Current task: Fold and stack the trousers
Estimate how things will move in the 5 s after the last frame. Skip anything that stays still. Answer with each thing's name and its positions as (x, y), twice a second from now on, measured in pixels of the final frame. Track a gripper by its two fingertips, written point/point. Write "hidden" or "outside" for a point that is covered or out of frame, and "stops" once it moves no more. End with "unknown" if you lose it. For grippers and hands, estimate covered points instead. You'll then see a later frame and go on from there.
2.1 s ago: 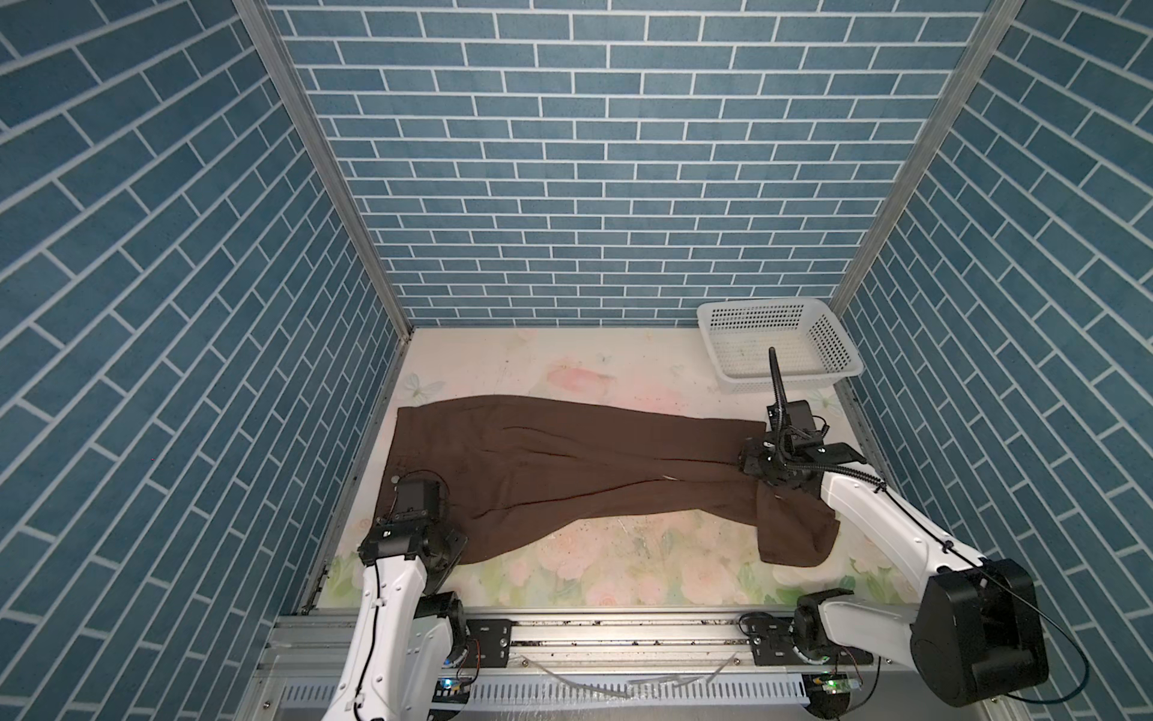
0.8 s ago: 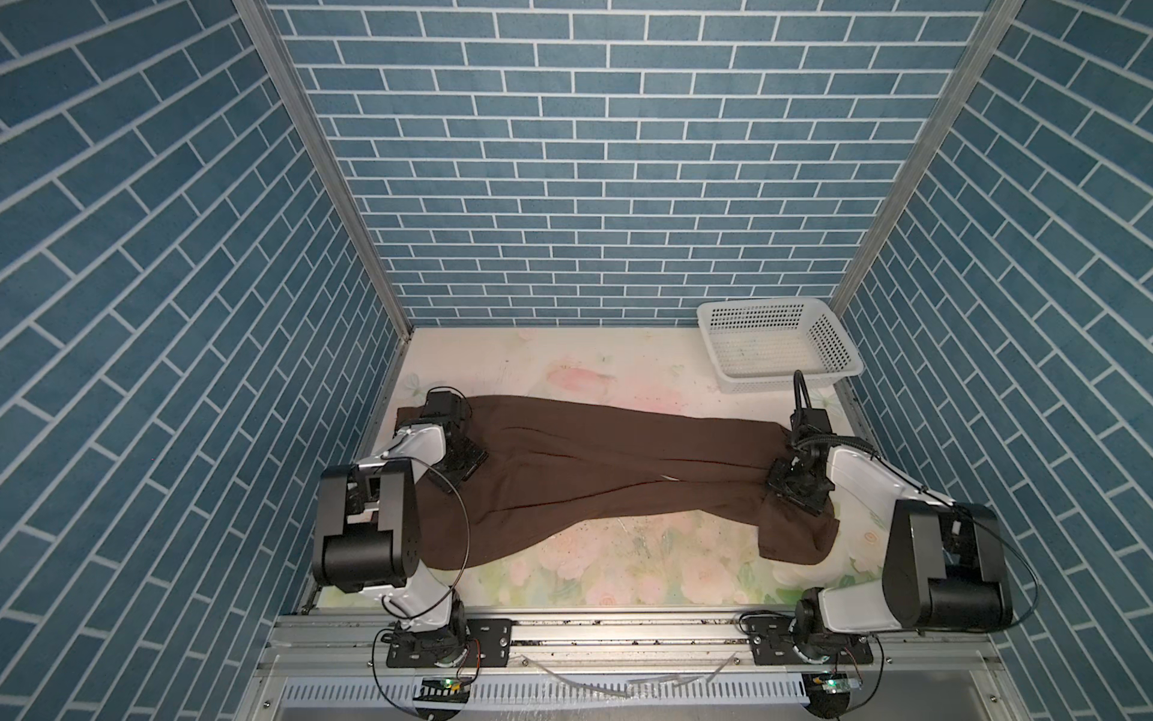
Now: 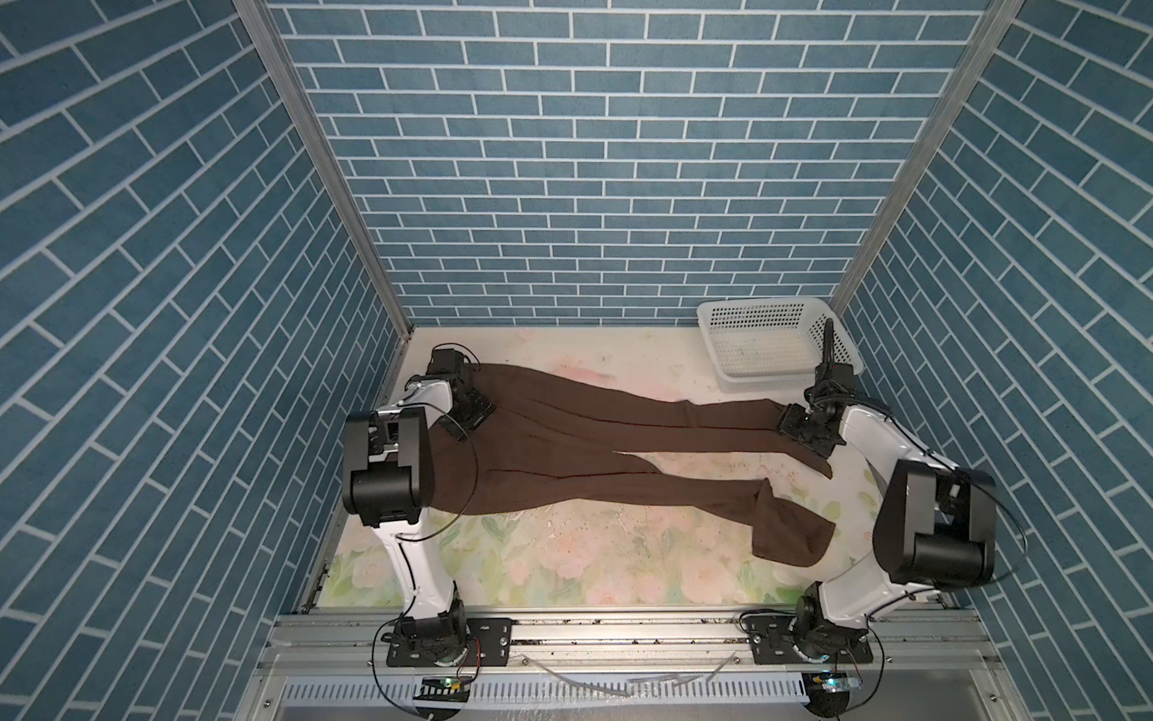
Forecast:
brown trousers: (576, 451) (575, 451) (575, 451) (566, 437) (574, 458) (585, 484) stops
robot's left gripper: (474, 432)/(491, 413) (481, 452)/(503, 431) (478, 498)/(501, 475) (473, 491)/(493, 466) (446, 493)/(458, 464) (413, 520)/(427, 488) (429, 514)/(449, 486) (449, 500)/(472, 475) (455, 500)/(479, 474) stops
robot's right gripper: (778, 430)/(805, 445) (774, 464)/(809, 482) (765, 501)/(773, 504) (798, 396)/(799, 396) (816, 492)/(848, 511) (816, 501)/(829, 510) (787, 509)/(810, 529) (785, 506)/(786, 506) (756, 510)/(781, 518) (767, 509)/(780, 515) (728, 504)/(733, 505)

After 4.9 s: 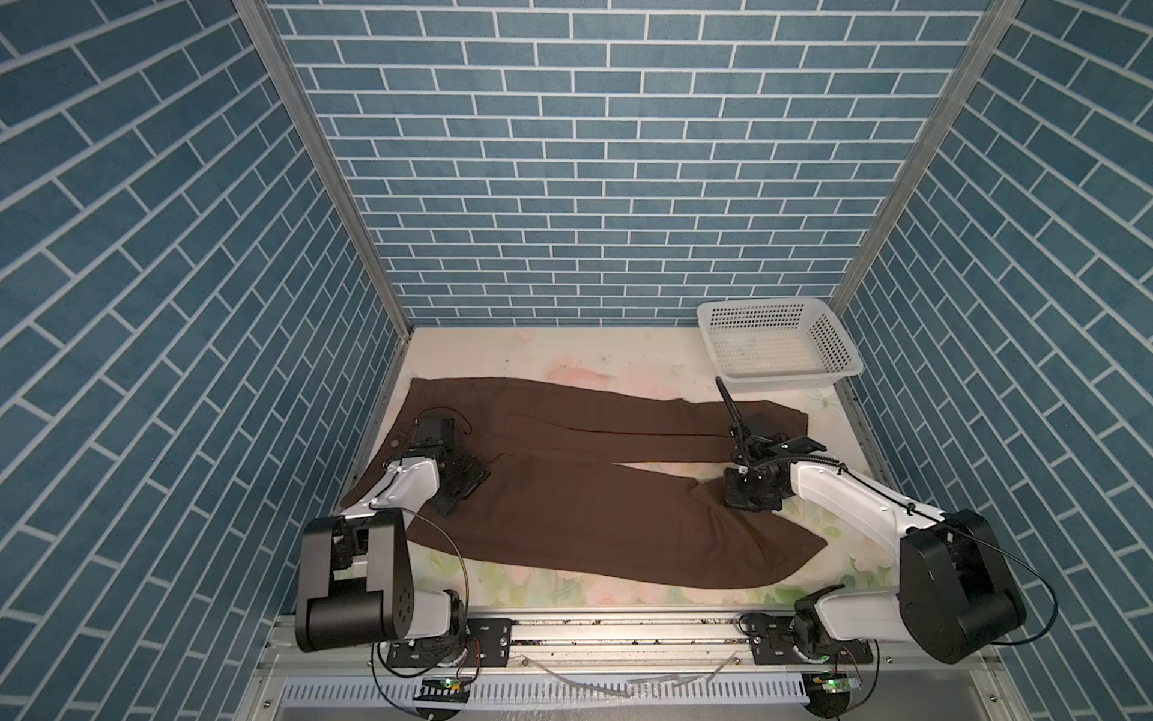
robot's left gripper: (460, 503)/(484, 477) (462, 501)/(485, 475) (464, 494)/(487, 470) (464, 496)/(488, 471) (465, 499)/(489, 475) (465, 499)/(489, 475) (465, 499)/(489, 475) (466, 447)/(493, 423) (517, 456)/(541, 437) (548, 448)/(573, 431) (551, 447)/(574, 431)
robot's right gripper: (735, 502)/(736, 502) (707, 523)/(708, 523) (700, 518)/(718, 516) (741, 507)/(763, 516) (728, 523)/(728, 524) (777, 492)/(778, 492) (815, 500)/(816, 500) (822, 470)/(822, 470) (794, 457)/(794, 458) (783, 450)/(797, 461) (812, 471)/(812, 471)

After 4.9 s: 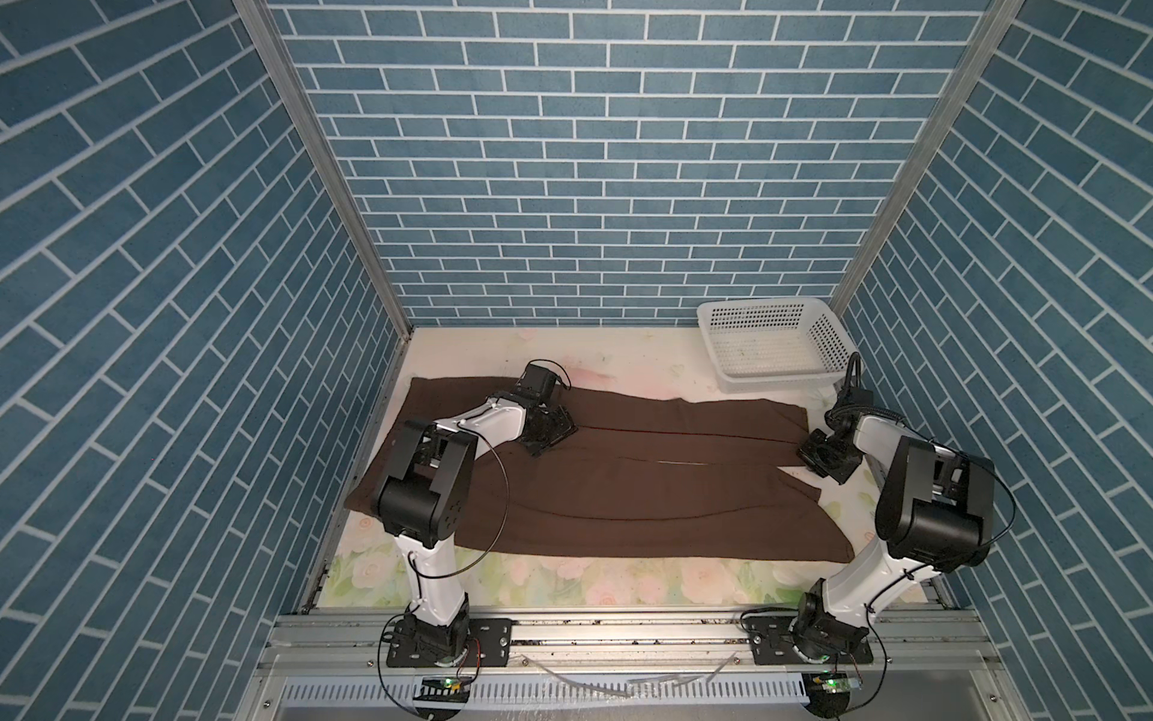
robot's left gripper: (551, 446)/(574, 430) (547, 459)/(570, 443) (541, 473)/(564, 457) (541, 461)/(567, 445) (606, 435)/(631, 424) (615, 435)/(641, 426) (593, 398)/(617, 389) (486, 437)/(508, 422) (458, 461)/(478, 445) (437, 471)/(452, 456) (441, 467)/(441, 467)
robot's right gripper: (809, 468)/(809, 469) (832, 477)/(832, 477) (787, 443)/(787, 443) (714, 450)/(715, 450) (708, 454)/(708, 454) (729, 493)/(729, 493) (774, 469)/(775, 470) (787, 465)/(788, 465) (817, 457)/(817, 457) (821, 438)/(821, 439) (814, 450)/(815, 450)

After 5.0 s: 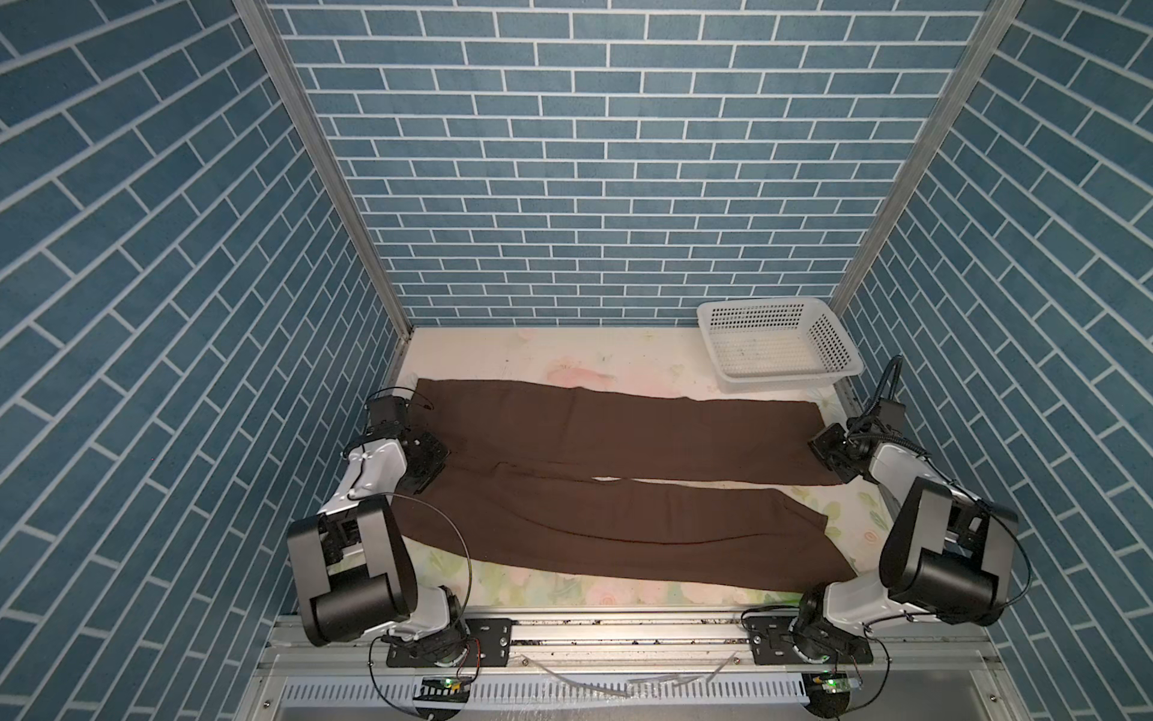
brown trousers: (598, 481) (599, 482) (602, 484) (605, 483) (607, 483) (607, 483) (607, 483) (607, 483) (620, 481) stops
robot's left gripper: (441, 467)/(441, 467) (442, 460)/(442, 460) (454, 474)/(454, 474) (459, 475)/(459, 475) (457, 476)/(457, 476) (442, 475)/(442, 475) (440, 477)/(440, 477) (440, 479)/(440, 479) (444, 478)/(445, 477) (431, 468)/(436, 459) (377, 506)/(387, 479)
robot's right gripper: (814, 450)/(815, 450) (800, 479)/(801, 481) (777, 516)/(793, 531) (808, 507)/(809, 508) (796, 494)/(815, 508) (802, 502)/(822, 521) (830, 516)/(830, 516) (839, 509)/(839, 510) (848, 473)/(848, 474) (860, 508)/(860, 508) (876, 549)/(886, 581)

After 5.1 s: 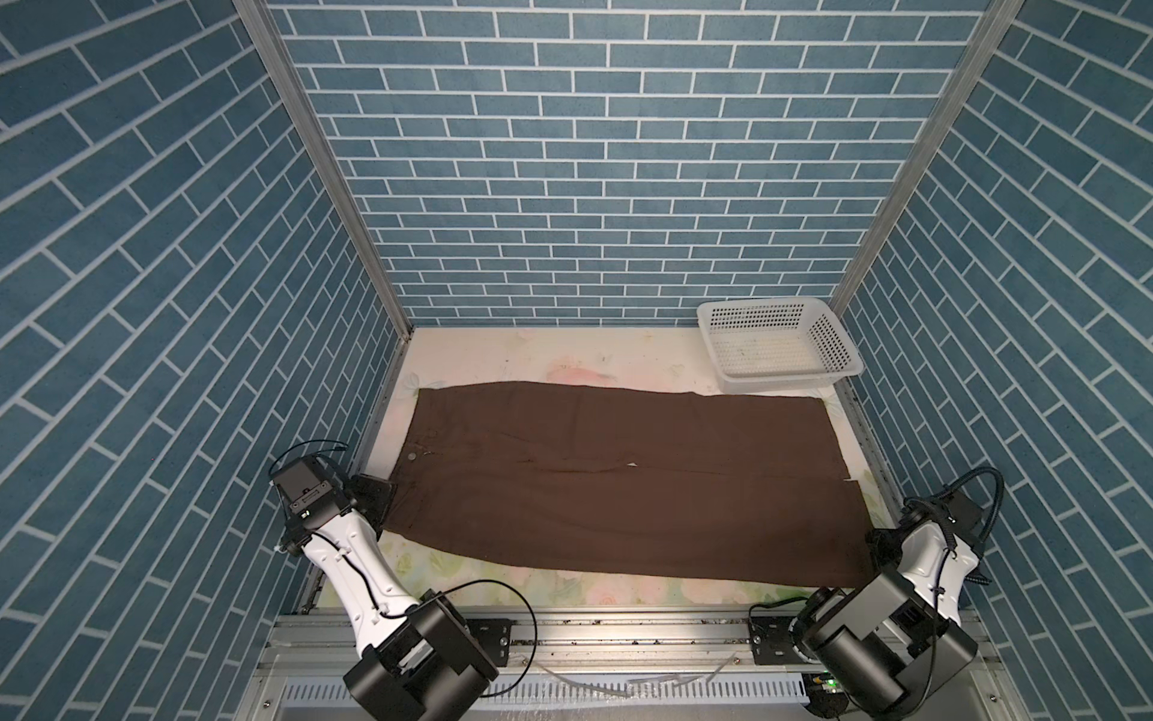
brown trousers: (623, 481) (623, 481) (623, 481) (623, 480) (622, 479) (614, 475) (607, 456) (607, 451) (605, 446) stops
robot's left gripper: (380, 514)/(390, 486) (385, 528)/(394, 495) (383, 560)/(395, 510) (381, 534)/(384, 513) (379, 516)/(379, 515) (327, 509)/(327, 507) (334, 497)/(334, 495) (348, 455)/(348, 453) (361, 433)/(362, 432) (376, 419)/(376, 418) (385, 421)/(385, 419)
robot's right gripper: (875, 556)/(883, 590) (878, 573)/(879, 594) (880, 577)/(880, 578) (879, 567)/(879, 568) (877, 560)/(877, 562) (869, 540)/(869, 542) (883, 463)/(883, 464) (877, 438)/(877, 439) (865, 409)/(866, 410) (852, 405)/(853, 406) (835, 402)/(836, 403)

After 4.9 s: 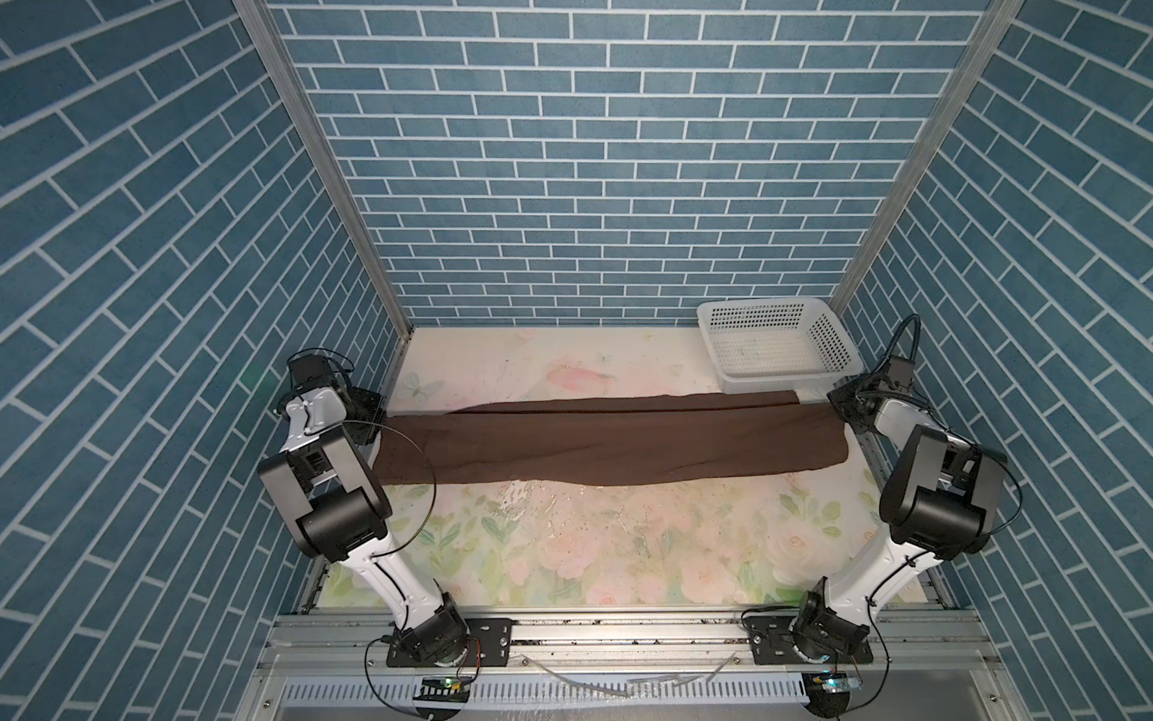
brown trousers: (607, 440) (608, 440) (609, 440) (609, 440) (609, 440) (617, 444) (606, 445) (589, 445) (576, 444) stops
robot's left gripper: (382, 421)/(382, 419) (387, 420)/(394, 404) (395, 412)/(404, 392) (491, 413)/(506, 401) (514, 432)/(526, 424) (574, 438)/(574, 438) (645, 439)/(645, 439) (660, 445)/(660, 445) (552, 420)/(552, 419) (539, 446)/(554, 431) (603, 429)/(627, 423)
robot's right gripper: (840, 403)/(840, 403) (820, 394)/(830, 410) (832, 395)/(847, 416) (809, 451)/(830, 476) (810, 447)/(816, 455) (838, 449)/(840, 452) (820, 416)/(822, 419) (720, 396)/(722, 397) (629, 423)/(631, 423) (586, 480)/(601, 468) (692, 431)/(693, 431)

